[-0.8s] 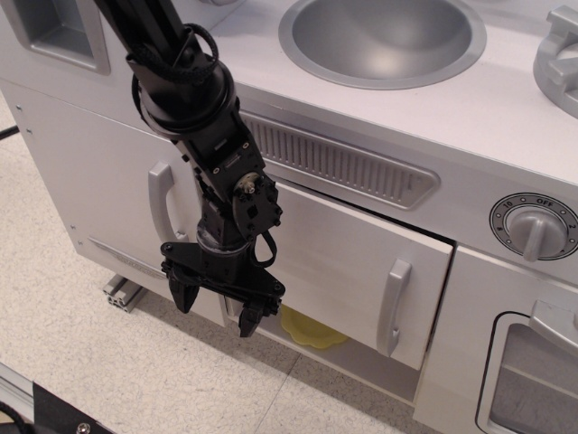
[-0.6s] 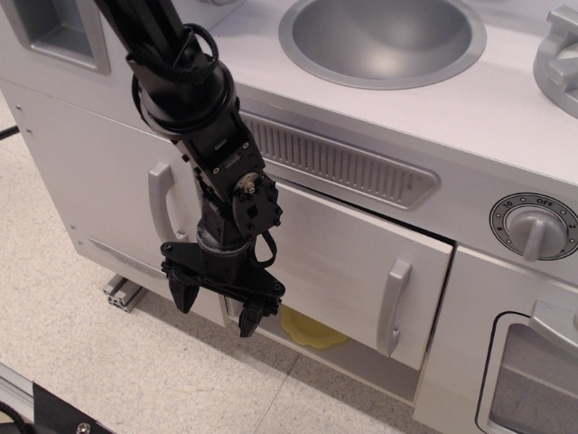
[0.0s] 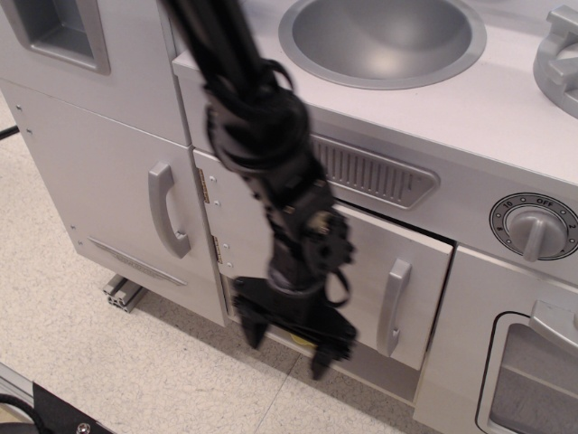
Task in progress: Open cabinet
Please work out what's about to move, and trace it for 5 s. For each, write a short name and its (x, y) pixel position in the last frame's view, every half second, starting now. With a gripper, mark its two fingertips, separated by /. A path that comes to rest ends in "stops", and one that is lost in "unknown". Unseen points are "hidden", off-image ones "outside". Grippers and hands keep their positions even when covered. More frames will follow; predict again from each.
white cabinet door: (320, 260) (320, 260) (320, 260) (320, 260) (320, 260) (306, 276) (301, 282) (300, 283) (300, 283) (299, 284) (288, 290)
black robot gripper: (255, 348)/(316, 379) (317, 338)/(378, 367) (338, 327)/(395, 354) (362, 323)/(405, 344) (371, 325)/(390, 334) (339, 352)/(357, 360) (291, 331)/(323, 348) (276, 272)/(338, 300) (330, 255)/(400, 285) (362, 264)/(429, 295) (355, 293)/(418, 325)

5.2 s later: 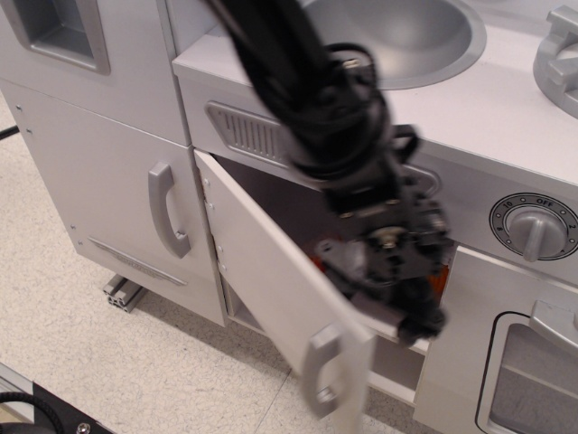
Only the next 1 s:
white cabinet door: (279, 295) (226, 307) (149, 307)
black robot gripper: (343, 312)/(404, 345) (260, 300)/(320, 330) (192, 291)/(250, 318)

